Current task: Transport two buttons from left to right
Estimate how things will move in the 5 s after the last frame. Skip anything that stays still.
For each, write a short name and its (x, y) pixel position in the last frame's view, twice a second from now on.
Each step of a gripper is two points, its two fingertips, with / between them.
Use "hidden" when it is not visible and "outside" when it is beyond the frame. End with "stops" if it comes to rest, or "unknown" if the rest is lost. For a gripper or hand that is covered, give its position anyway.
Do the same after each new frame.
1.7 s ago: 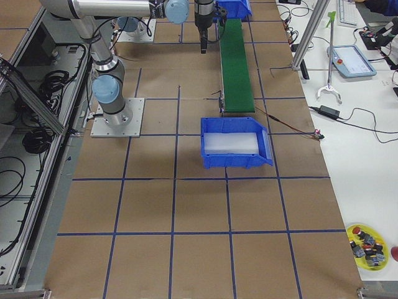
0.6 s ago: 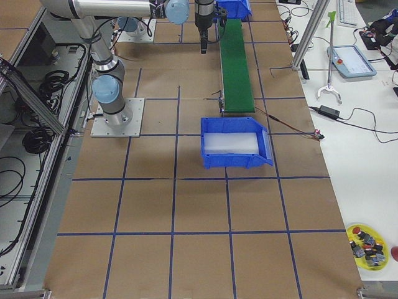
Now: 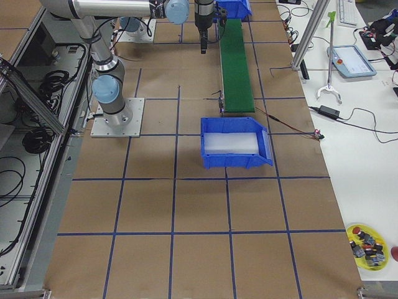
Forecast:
robot's left gripper: outside outside outside outside (217, 1)/(217, 8) (215, 6)/(215, 13) (215, 8)/(215, 12) (219, 2)/(219, 5) outside outside (228, 3)/(230, 5)

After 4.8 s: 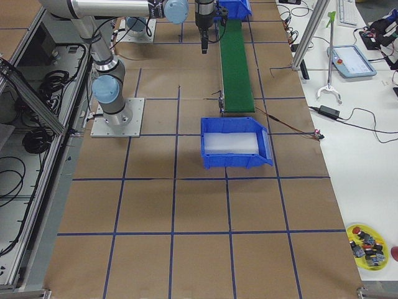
yellow-capped push button: hidden hidden (231, 26) (231, 27) (231, 30) (231, 32) (231, 35) (232, 37) (232, 39) (232, 41) (232, 44)
robot's left gripper: outside (229, 13)/(230, 16) (228, 25)/(229, 28) (229, 23)/(231, 29) (234, 7)/(237, 15) outside/(238, 4) outside outside outside outside/(231, 3) (231, 5)/(231, 11)

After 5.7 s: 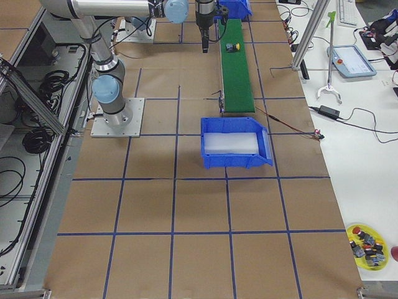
yellow-capped push button: (233, 47) (233, 50) (233, 52) (233, 55) (234, 58) (234, 61) (234, 63) (235, 66) (235, 69) (235, 72) (236, 75)
red-capped push button: hidden hidden hidden hidden (233, 2) (232, 10) (231, 24) (231, 27) (231, 29) hidden hidden
robot's left gripper: (231, 8)/(231, 12) (233, 3)/(233, 5) outside outside outside (234, 14)/(235, 16) (232, 25)/(233, 27) (233, 20)/(235, 26) (232, 7)/(233, 14) outside/(224, 4) outside
robot's right gripper: (205, 40)/(205, 53) (205, 40)/(205, 53) (205, 40)/(205, 52) (205, 40)/(205, 52) (205, 40)/(205, 53) (205, 41)/(205, 53) (205, 41)/(205, 53) (205, 41)/(205, 53) (205, 40)/(205, 53) (216, 45)/(217, 57) (230, 57)/(231, 69)

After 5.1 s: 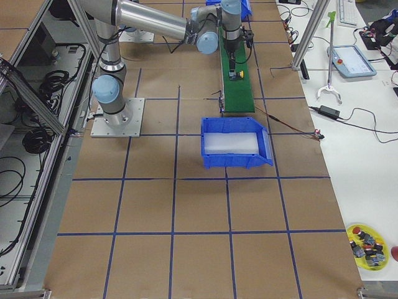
yellow-capped push button: (236, 75) (236, 77) (237, 81) (238, 83) (243, 82) (246, 81) (246, 87) (236, 112) (229, 128) (223, 139) (223, 141)
robot's right gripper: (231, 59)/(232, 71) (240, 69)/(240, 81) (239, 72)/(240, 84) (235, 77)/(235, 89) (234, 83)/(235, 90) (244, 81)/(244, 86) (244, 90)/(244, 97) (234, 110)/(235, 118) (224, 128)/(224, 136) (219, 138)/(219, 145) (218, 140)/(218, 148)

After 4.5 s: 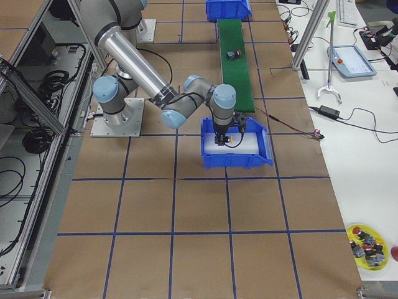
red-capped push button: (234, 54) (234, 57) (235, 60) (235, 63) (235, 66) (236, 70) (236, 73) (236, 76) (236, 78) (237, 81) (237, 84)
robot's right gripper: (219, 138)/(219, 145) (218, 140)/(218, 148) (219, 136)/(219, 150) (225, 132)/(225, 149) (241, 112)/(239, 128) (244, 66)/(243, 82) (238, 47)/(238, 60) (234, 48)/(234, 61) (235, 56)/(236, 69) (236, 67)/(236, 79) (237, 75)/(237, 87)

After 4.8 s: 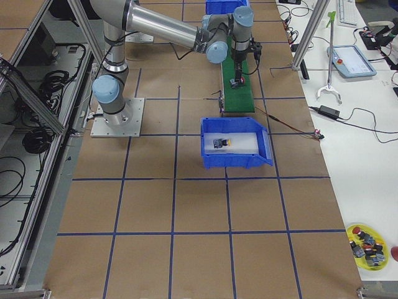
red-capped push button: (237, 83) (238, 86) (239, 88) (241, 88) (244, 96) (245, 112) (247, 128) (245, 137) (241, 141) stops
robot's right gripper: (237, 72)/(238, 84) (236, 78)/(237, 90) (235, 84)/(235, 96) (237, 90)/(238, 96) (245, 88)/(246, 94) (250, 105)/(251, 112) (247, 128)/(248, 136) (241, 136)/(241, 144) (238, 140)/(238, 147) (241, 135)/(241, 149) (247, 119)/(248, 135)

